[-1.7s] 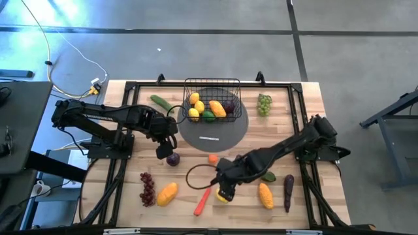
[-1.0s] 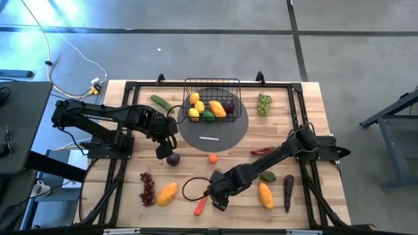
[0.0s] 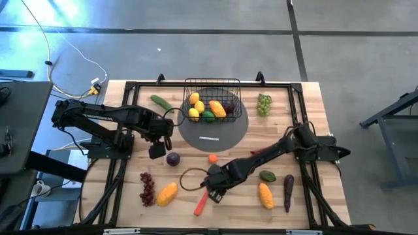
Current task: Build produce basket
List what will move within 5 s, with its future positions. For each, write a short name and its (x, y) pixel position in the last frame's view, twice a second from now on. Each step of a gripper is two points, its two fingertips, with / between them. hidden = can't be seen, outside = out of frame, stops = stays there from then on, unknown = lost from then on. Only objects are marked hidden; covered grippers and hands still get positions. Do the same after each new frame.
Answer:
yellow lemon: hidden hidden (199, 116) (202, 89) (202, 87) (201, 93) (201, 97) stops
robot's left gripper: (160, 136)/(162, 147) (160, 136)/(162, 146) (160, 133)/(164, 142) (167, 120)/(174, 128) (171, 115)/(179, 122) (172, 121)/(179, 128) (172, 124)/(179, 131) (167, 130)/(177, 137) (166, 139)/(176, 147) (167, 151)/(174, 161) (169, 154)/(176, 164)
robot's right gripper: (218, 188)/(221, 184) (205, 157)/(208, 154) (198, 121)/(201, 117) (200, 93)/(202, 90) (201, 93)/(203, 90) (200, 100)/(203, 96) (200, 102)/(204, 96) (203, 101)/(208, 94) (206, 98)/(211, 91) (210, 103)/(215, 96) (212, 102)/(218, 94)

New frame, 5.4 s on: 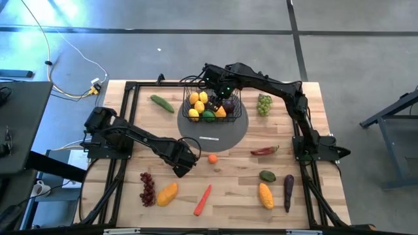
round purple fruit: hidden hidden hidden hidden hidden (210, 91) (212, 79) (214, 85) (216, 89) stops
robot's left gripper: (170, 155)/(177, 165) (170, 156)/(177, 165) (175, 155)/(181, 163) (194, 137)/(200, 145) (208, 110)/(215, 116) (211, 88)/(217, 94) (212, 76)/(219, 83) (215, 82)/(221, 90) (217, 84)/(223, 91) (220, 88)/(225, 96) (221, 90)/(225, 97)
robot's right gripper: (214, 103)/(220, 95) (217, 105)/(223, 97) (220, 99)/(226, 90) (229, 85)/(235, 76) (233, 73)/(241, 64) (232, 70)/(240, 61) (231, 69)/(241, 63) (231, 70)/(241, 64) (233, 72)/(243, 67) stops

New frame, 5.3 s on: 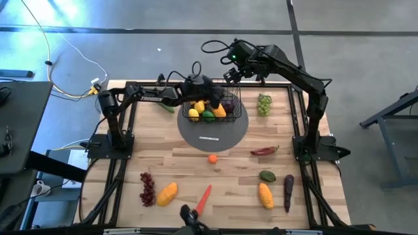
robot's left gripper: (219, 89)/(224, 95) (217, 86)/(223, 91) (219, 88)/(224, 95) (221, 90)/(226, 97) (220, 87)/(226, 97) (214, 90)/(221, 101) (206, 91)/(211, 105) (191, 104)/(194, 120) (183, 121)/(184, 137) (168, 126)/(170, 142) (160, 131)/(163, 147)
robot's right gripper: (234, 75)/(244, 69) (234, 75)/(243, 69) (234, 75)/(243, 69) (234, 75)/(243, 69) (234, 75)/(243, 69) (234, 75)/(243, 69) (233, 74)/(242, 69) (231, 73)/(240, 67) (223, 89)/(231, 82) (225, 112)/(230, 103) (222, 133)/(225, 123)

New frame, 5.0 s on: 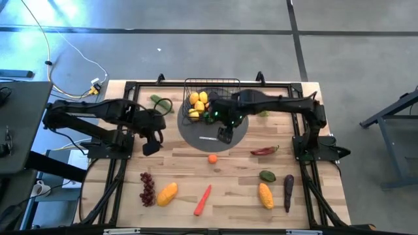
small orange: (212, 159) (212, 159) (212, 159) (212, 159) (212, 159) (212, 159) (212, 159) (211, 148) (217, 121) (224, 106) (230, 103)
robot's left gripper: (160, 131)/(163, 147) (156, 141)/(159, 157) (155, 144)/(157, 161) (155, 143)/(158, 160) (155, 143)/(158, 160) (156, 142)/(158, 159) (156, 142)/(158, 159) (157, 139)/(159, 156) (158, 137)/(160, 154) (159, 134)/(162, 151) (161, 135)/(166, 151)
robot's right gripper: (222, 133)/(225, 123) (217, 153)/(217, 143) (211, 162)/(211, 152) (210, 163)/(210, 153) (209, 163)/(210, 153) (211, 163)/(212, 155) (212, 162)/(212, 157) (210, 154)/(212, 148) (213, 123)/(216, 119) (223, 102)/(227, 98) (227, 103)/(231, 98)

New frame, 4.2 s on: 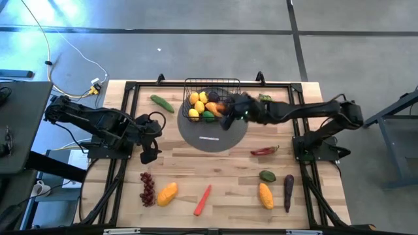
small orange: (221, 107) (226, 105) (232, 102) (230, 108) (228, 113) (226, 117) stops
plump yellow-orange mango: (167, 194) (167, 194) (167, 194) (167, 194) (167, 194) (167, 194) (167, 194) (167, 194) (167, 194) (168, 192) (171, 184)
robot's left gripper: (158, 135)/(161, 152) (158, 134)/(163, 151) (162, 136)/(167, 152) (162, 140)/(169, 155) (159, 146)/(167, 160) (157, 153)/(164, 167) (162, 169)/(170, 184) (167, 178)/(175, 193) (167, 182)/(176, 196) (165, 186)/(174, 200) (167, 188)/(172, 198)
robot's right gripper: (218, 109)/(221, 105) (226, 101)/(229, 97) (229, 106)/(233, 101) (231, 109)/(236, 102) (228, 104)/(235, 98) (225, 114)/(232, 107) (226, 122)/(233, 115) (228, 124)/(234, 116) stops

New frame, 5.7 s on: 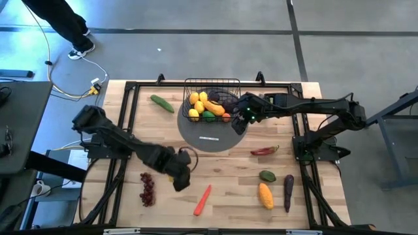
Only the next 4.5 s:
plump yellow-orange mango: (176, 172) (186, 141) (192, 113) (200, 95) (204, 90) (208, 98) (208, 101) (204, 106) stops
robot's left gripper: (181, 167)/(185, 176) (189, 136)/(192, 145) (194, 110)/(197, 120) (202, 87)/(205, 96) (205, 85)/(209, 94) (210, 94)/(213, 102) (210, 96)/(214, 105) (212, 92)/(218, 103) (209, 85)/(214, 97) (195, 93)/(198, 106)
robot's right gripper: (232, 123)/(238, 115) (232, 121)/(240, 115) (233, 115)/(242, 111) (234, 112)/(244, 109) (236, 111)/(245, 108) (236, 111)/(245, 107) (237, 111)/(246, 108) (238, 112)/(248, 109) (242, 119)/(251, 115) (250, 137)/(258, 131)

